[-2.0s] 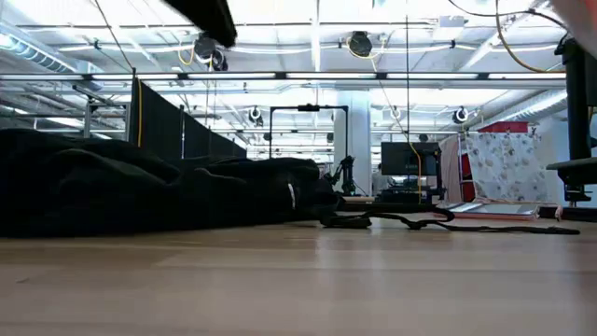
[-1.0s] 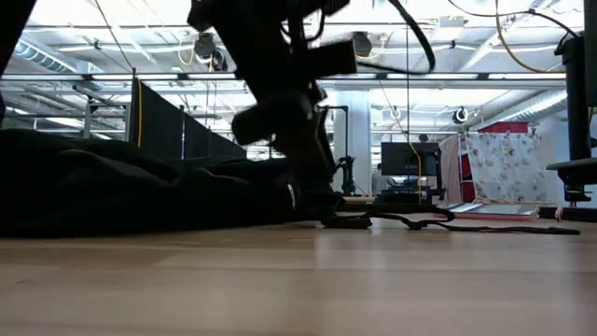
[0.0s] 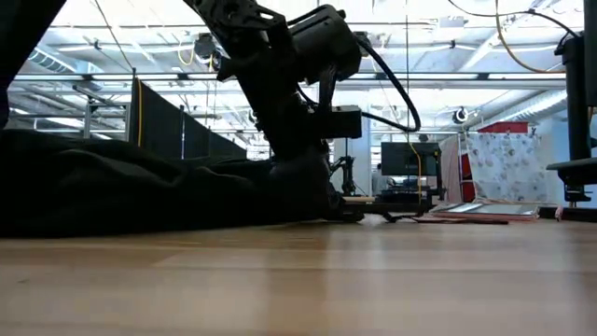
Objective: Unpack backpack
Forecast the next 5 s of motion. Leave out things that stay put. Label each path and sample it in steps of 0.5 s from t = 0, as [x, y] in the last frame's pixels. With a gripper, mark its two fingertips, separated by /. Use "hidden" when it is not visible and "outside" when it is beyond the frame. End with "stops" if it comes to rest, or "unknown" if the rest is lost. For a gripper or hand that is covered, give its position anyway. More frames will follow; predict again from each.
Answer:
mesh zipper pouch with orange trim: hidden hidden hidden hidden [524, 43] [272, 178] [280, 220] [280, 220] [280, 220] [276, 219] [264, 214]
left gripper: [326, 217]/[332, 214] [314, 207]/[326, 203] [299, 157]/[309, 153] [284, 107]/[291, 103] [271, 67]/[277, 63] outside [248, 43]/[259, 32] [150, 125]/[162, 117] [99, 186]/[118, 174] [78, 221]/[99, 206] [98, 202]/[110, 195]
right gripper: outside outside outside outside outside outside outside [403, 73]/[396, 67] [394, 69]/[388, 63] [392, 67]/[385, 61] [390, 67]/[383, 60]

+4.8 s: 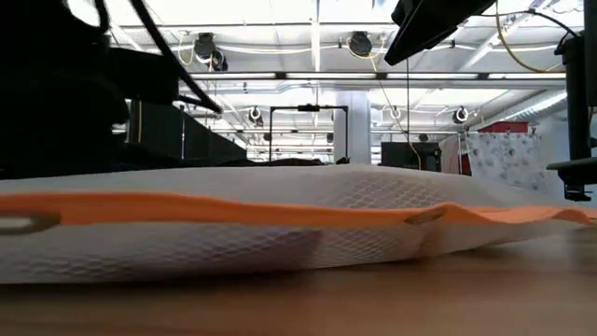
mesh zipper pouch with orange trim: [271, 218] [257, 208] [217, 172] [223, 161] [242, 157] [262, 153] [282, 150] [292, 123] [292, 102] [293, 102] [294, 116]
left gripper: [82, 230]/[97, 220] [117, 170]/[126, 165] [128, 68]/[137, 63] [133, 49]/[141, 43] [150, 43]/[158, 37] [168, 37]/[176, 32] [186, 32]/[194, 26] [216, 13]/[222, 9] outside outside outside
right gripper: [390, 66]/[383, 60] [389, 67]/[382, 61] [387, 67]/[381, 61] [354, 92]/[347, 86] [355, 82]/[349, 76] [359, 70]/[354, 64] [363, 59]/[358, 51] [375, 23]/[369, 16] [384, 17]/[380, 11] [387, 18]/[382, 12] [388, 23]/[384, 17]

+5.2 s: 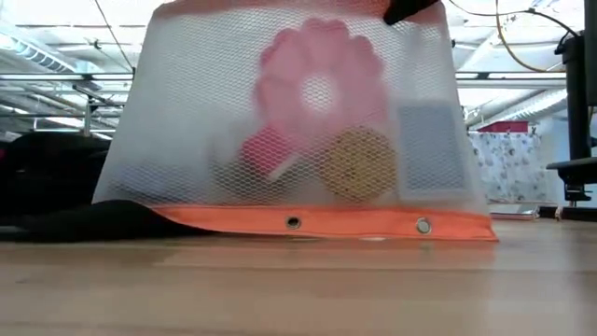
mesh zipper pouch with orange trim: [295, 121] [288, 114] [287, 113] [286, 112] [289, 110] [294, 107] [279, 97] [283, 99] [275, 101] [262, 101] [259, 101]
right gripper: [389, 25]/[384, 19] [380, 17]/[376, 11] [380, 15]/[374, 9] [378, 14]/[373, 7] [374, 11]/[369, 5] [367, 6]/[361, 1] outside outside [370, 8]/[364, 2] [364, 10]/[359, 4] [364, 11]/[358, 5]

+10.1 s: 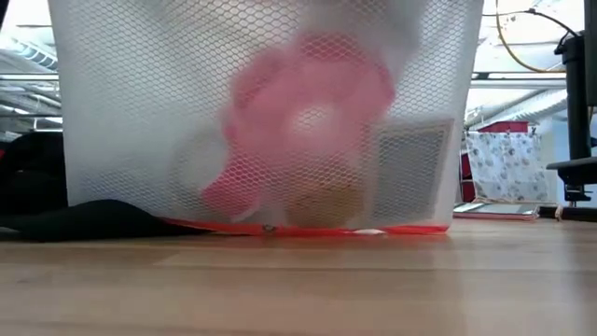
right gripper: outside outside outside [446, 3]/[440, 0] [447, 6]/[441, 2] [450, 12]/[444, 7] [456, 21]/[450, 14] [466, 36]/[460, 28] [479, 49]/[472, 40] [483, 52]/[476, 44] [485, 54]/[478, 47]

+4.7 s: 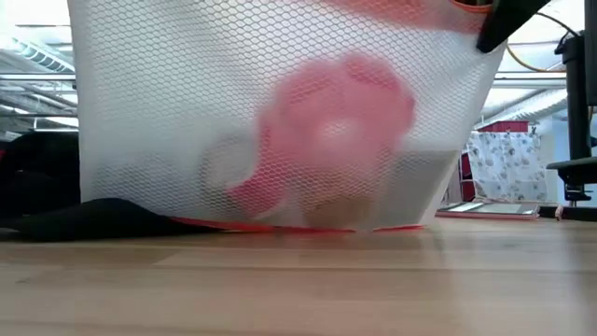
mesh zipper pouch with orange trim: [272, 107] [273, 107] [273, 108] [273, 108] [274, 109] [278, 110] [280, 110] [282, 110] [300, 107] [339, 101] [363, 101]
left gripper: outside outside outside outside outside outside outside outside [357, 92]/[365, 81] [315, 65]/[328, 55] [301, 55]/[316, 47]

